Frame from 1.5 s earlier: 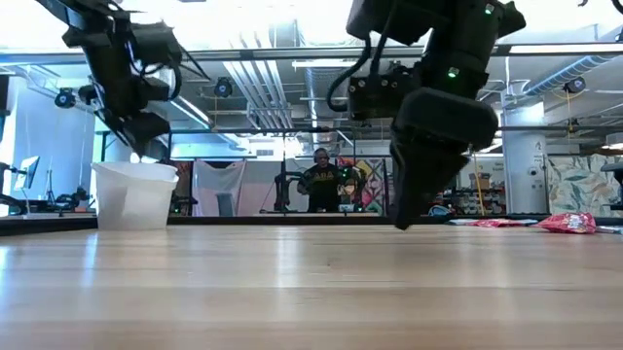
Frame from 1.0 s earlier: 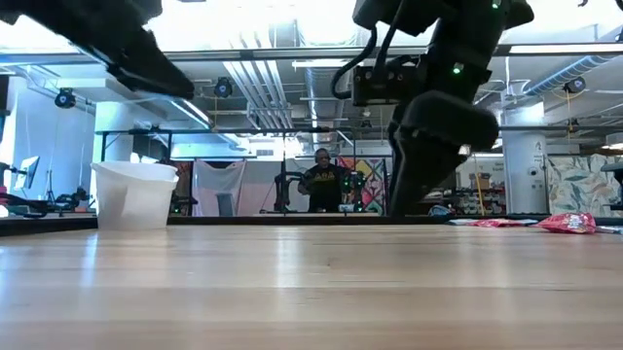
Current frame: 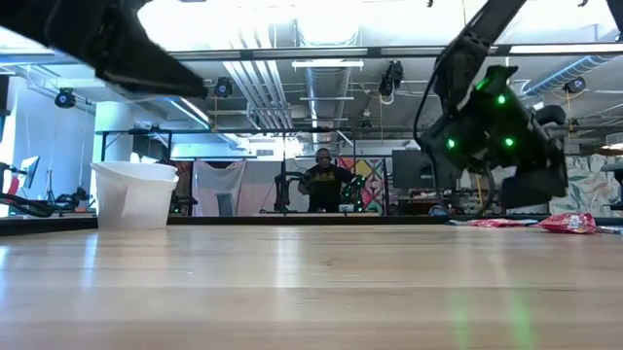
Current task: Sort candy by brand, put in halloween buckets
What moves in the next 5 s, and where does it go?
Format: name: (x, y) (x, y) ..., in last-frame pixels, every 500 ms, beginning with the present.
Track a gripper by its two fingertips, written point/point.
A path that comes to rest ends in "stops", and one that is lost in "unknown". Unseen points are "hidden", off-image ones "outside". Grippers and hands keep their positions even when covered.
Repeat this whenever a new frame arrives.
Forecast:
red Skittles packet: (567, 223) (506, 224) (445, 226) (376, 229) (275, 237) (173, 244) (118, 248) (62, 252) (29, 255) stops
red Skittles packet: (496, 223) (496, 223) (496, 223) (479, 224) (390, 233) (302, 242) (295, 241) (289, 239) (249, 203) (157, 115) (128, 146)
robot's left gripper: (206, 92)/(202, 85) (217, 97)/(212, 94) (233, 118)/(230, 119) (237, 123)/(234, 129) (228, 139)/(229, 142) (230, 158)/(228, 157) (278, 202)/(282, 205) (296, 266)/(297, 275) (246, 218)/(245, 219) (160, 111)/(162, 111) (126, 137)/(132, 141)
robot's right gripper: (561, 188)/(562, 182) (534, 224)/(534, 223) (456, 172)/(456, 172) (494, 215)/(494, 215) (428, 232)/(428, 232) (332, 210)/(332, 210) (332, 203)/(332, 203) (335, 201)/(335, 201) (358, 123)/(358, 123) (362, 154)/(362, 154) (364, 161)/(365, 161)

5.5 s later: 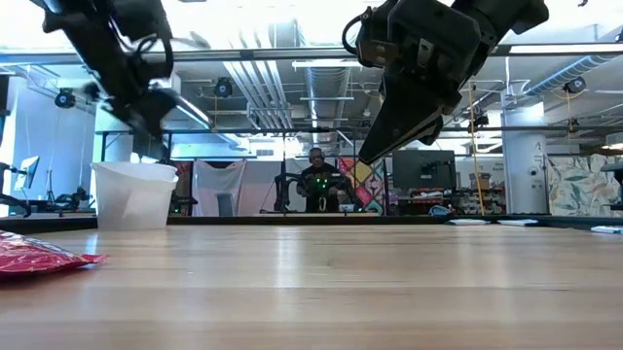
red Skittles packet: (29, 255) (29, 255) (31, 253) (38, 247) (85, 165) (142, 64) hidden hidden hidden hidden hidden
robot's left gripper: (147, 132)/(162, 139) (155, 143)/(130, 127) (90, 194)/(5, 186) (70, 284)/outside (84, 272)/(66, 279) (154, 96)/(152, 98) (200, 39)/(201, 44) (172, 105)/(174, 108) (123, 146)/(126, 149) (136, 163)/(144, 170) (137, 147)/(152, 157)
robot's right gripper: (365, 157)/(365, 158) (364, 157)/(364, 157) (351, 155)/(351, 155) (351, 155)/(351, 155) (351, 155)/(351, 155) (351, 155)/(351, 155) (351, 155)/(351, 156) (352, 156)/(352, 156) (351, 156)/(352, 156) (354, 156)/(355, 156) (378, 173)/(378, 173)

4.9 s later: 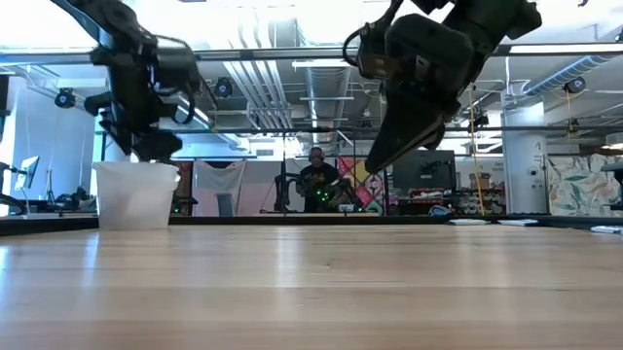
crumpled red candy packet: hidden hidden hidden hidden hidden (463, 165) (262, 95) (203, 104) (192, 137) (186, 227) (183, 226)
robot's left gripper: (130, 152)/(144, 163) (183, 94)/(196, 88) (167, 36)/(173, 27) (164, 63)/(169, 59) (163, 69)/(168, 65) (164, 65)/(168, 63) (160, 59)/(159, 54) (128, 67)/(129, 61) (129, 67)/(133, 65) (133, 90)/(135, 91) (146, 156)/(149, 158)
robot's right gripper: (370, 168)/(370, 168) (567, 210)/(567, 210) outside outside outside (607, 206)/(605, 210) (216, 68)/(218, 69) (181, 107)/(183, 108) (192, 148)/(194, 149) (197, 217)/(211, 219) (222, 109)/(242, 115)

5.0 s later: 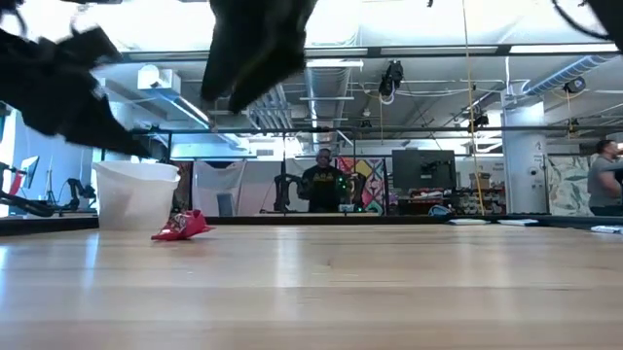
crumpled red candy packet: (183, 226) (179, 227) (173, 212) (160, 129) hidden hidden hidden hidden hidden hidden hidden
robot's left gripper: (146, 156)/(149, 158) (194, 216)/(196, 221) (188, 237)/(191, 240) (179, 135)/(179, 135) (138, 150)/(141, 152) (130, 140)/(145, 150) (190, 76)/(202, 77) (189, 60)/(203, 69) (193, 66)/(207, 77) (227, 181)/(218, 192) (304, 221)/(303, 238)
robot's right gripper: (222, 109)/(242, 115) (284, 68)/(291, 85) (360, 62)/(366, 71) (402, 94)/(406, 101) (400, 77)/(400, 93) (549, 93)/(533, 113) outside outside outside (560, 301)/(544, 295) (391, 174)/(393, 187)

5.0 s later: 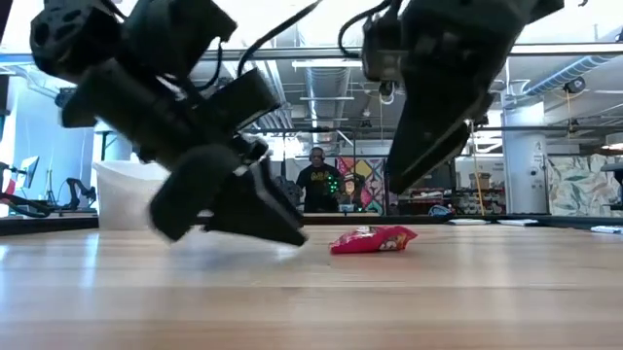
red Skittles packet: (372, 240) (374, 240) (411, 244) (307, 189) (191, 141) hidden hidden hidden hidden hidden hidden
robot's left gripper: (304, 221)/(303, 238) (350, 213)/(358, 217) (381, 264)/(390, 282) (297, 186)/(297, 190) (176, 119)/(179, 122) (141, 162)/(146, 166) (150, 125)/(163, 141) (173, 99)/(186, 108) (178, 86)/(201, 95) (182, 97)/(204, 109) (189, 84)/(212, 93)
robot's right gripper: (391, 174)/(393, 187) (454, 165)/(450, 177) (476, 196)/(472, 201) (478, 192)/(476, 198) (467, 190)/(468, 195) (464, 188)/(464, 193) outside outside outside outside outside

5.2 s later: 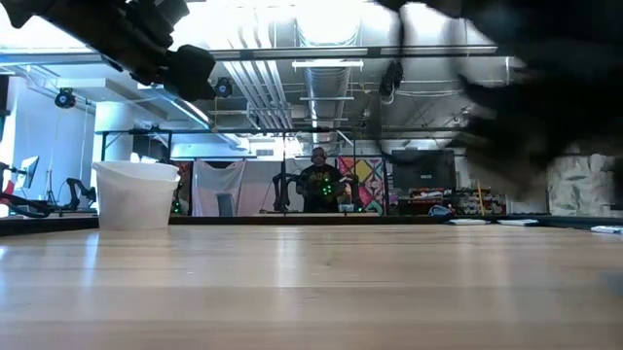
silver and teal candy bar: (617, 283) (516, 272) (415, 262) (395, 260) stops
silver and teal candy bar: (468, 222) (468, 222) (468, 222) (468, 222) (475, 223) (477, 224) (470, 225) (446, 232) (425, 239) stops
robot's left gripper: (189, 85)/(212, 95) (188, 94)/(211, 103) (187, 104)/(210, 112) (187, 103)/(210, 111) (187, 102)/(210, 109) (186, 89)/(208, 102) (186, 91)/(208, 106) (188, 99)/(210, 113) (190, 99)/(212, 111) (186, 94)/(209, 109) (186, 101)/(209, 116)
robot's right gripper: outside (431, 151)/(431, 151) (434, 159)/(435, 159) (460, 208)/(461, 208) (456, 220)/(456, 219) (456, 200)/(456, 200) (470, 215)/(470, 215) (432, 228)/(433, 228) (461, 157)/(461, 157) (515, 187)/(515, 187) (520, 203)/(520, 203)

